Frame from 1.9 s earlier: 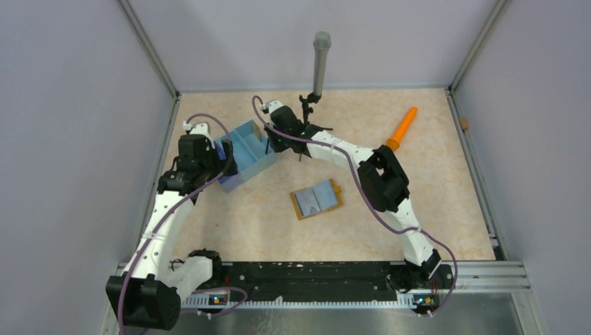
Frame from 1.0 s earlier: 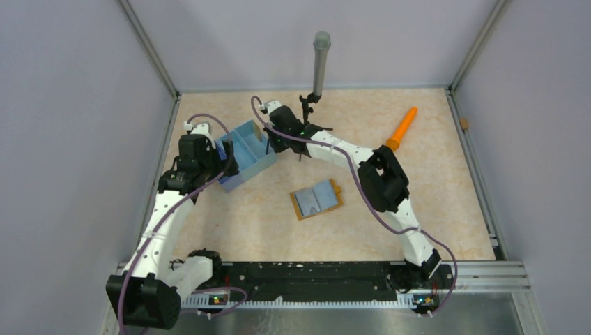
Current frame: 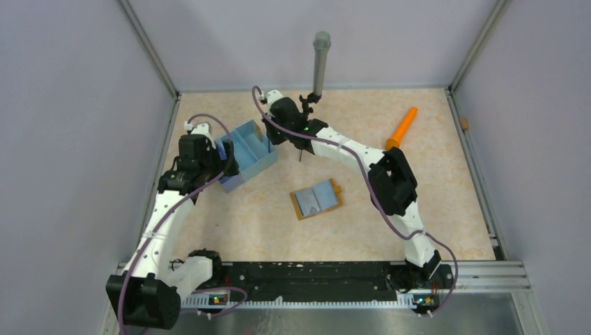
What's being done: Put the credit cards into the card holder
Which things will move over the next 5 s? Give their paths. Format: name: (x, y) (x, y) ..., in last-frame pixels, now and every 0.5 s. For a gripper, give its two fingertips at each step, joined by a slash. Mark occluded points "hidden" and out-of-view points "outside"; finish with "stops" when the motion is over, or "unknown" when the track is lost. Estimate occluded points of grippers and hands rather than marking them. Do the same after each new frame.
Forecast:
silver credit card: (269, 145) (269, 145) (269, 145) (267, 145) (267, 134) (285, 162) (306, 198) (305, 204) (303, 192) (312, 188) (322, 193)
robot's left gripper: (210, 171)/(236, 165) (210, 171)/(236, 165) (210, 171)/(236, 165) (210, 171)/(236, 165) (217, 169)/(242, 165) (253, 170)/(272, 174) (294, 191)/(301, 199) (304, 208)/(304, 208) (302, 197)/(302, 197) (305, 191)/(309, 193) (292, 204)/(306, 199)
robot's right gripper: (267, 136)/(268, 135) (267, 140)/(273, 137) (270, 146)/(273, 144) (270, 143)/(270, 143) (271, 131)/(271, 131) (305, 143)/(305, 143) (313, 189)/(313, 189) (311, 191)/(314, 184) (313, 196)/(318, 192) (309, 187)/(309, 187) (322, 194)/(322, 194)

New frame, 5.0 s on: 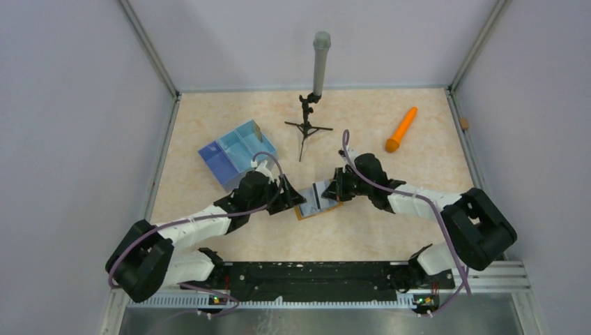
robot's right gripper: (322, 194)/(322, 194) (324, 192)/(324, 192) (324, 195)/(324, 195) (322, 198)/(322, 198) (325, 199)/(325, 199) (326, 200)/(326, 200) (322, 201)/(322, 201) (317, 199)/(319, 199) (314, 199)/(322, 198) (309, 200)/(320, 197) (309, 200)/(317, 196)

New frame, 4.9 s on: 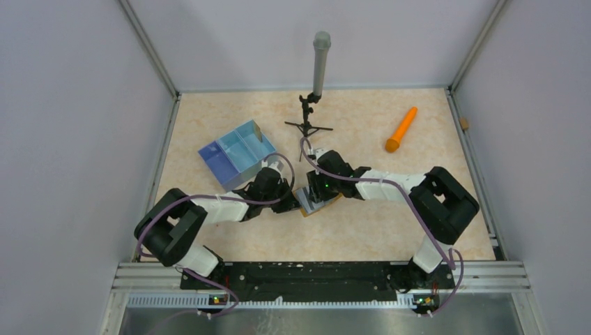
robot's left gripper: (300, 206)/(301, 205) (299, 203)/(300, 202) (299, 202)/(300, 202) (301, 201)/(301, 201) (302, 200)/(302, 200) (302, 200)/(302, 200) (301, 200)/(302, 200) (297, 200)/(302, 199) (267, 157)/(280, 152) (248, 136)/(259, 131) (248, 132)/(258, 127)
robot's right gripper: (309, 199)/(317, 196) (307, 201)/(321, 196) (310, 197)/(325, 192) (308, 198)/(322, 194) (307, 200)/(319, 195) (311, 195)/(325, 192) (310, 197)/(321, 194) (308, 196)/(320, 194) (321, 174)/(335, 171) (333, 179)/(347, 177) (332, 180)/(346, 178)

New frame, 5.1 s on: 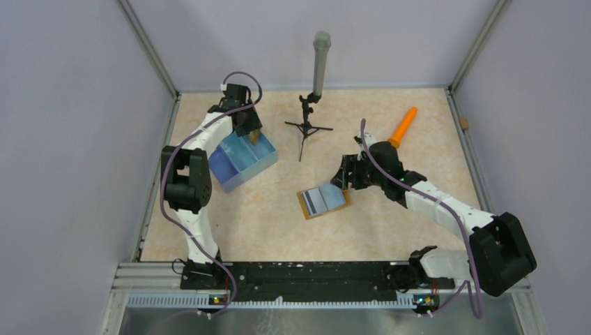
gold credit card: (254, 135) (252, 137) (252, 137) hidden hidden hidden hidden hidden hidden hidden (304, 165)
robot's left gripper: (250, 132)/(259, 127) (253, 133)/(263, 128) (250, 130)/(261, 128) (247, 135)/(258, 138) (249, 134)/(261, 139) (247, 132)/(256, 137) (245, 133)/(249, 135) (240, 126)/(243, 128) (244, 128)/(244, 128) (246, 116)/(246, 116) (293, 148)/(293, 148)

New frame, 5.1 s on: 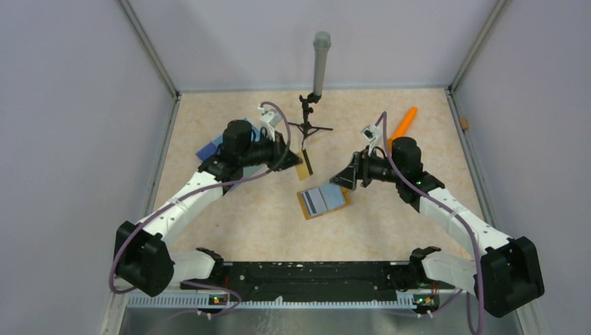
gold credit card: (304, 165) (323, 180) (325, 177) (327, 173) (324, 179) (320, 188) (316, 197) (315, 202) stops
robot's left gripper: (302, 160)/(302, 160) (320, 176)/(320, 176) (320, 180)/(323, 179) (328, 178)/(329, 178) (318, 180)/(318, 180) (315, 191)/(315, 191) (317, 201)/(317, 201) (319, 204)/(319, 204) stops
robot's right gripper: (330, 179)/(340, 173) (328, 195)/(330, 192) (328, 194)/(328, 194) (327, 188)/(327, 188) (333, 187)/(346, 184) (334, 193)/(352, 189) (340, 192)/(348, 191) stops

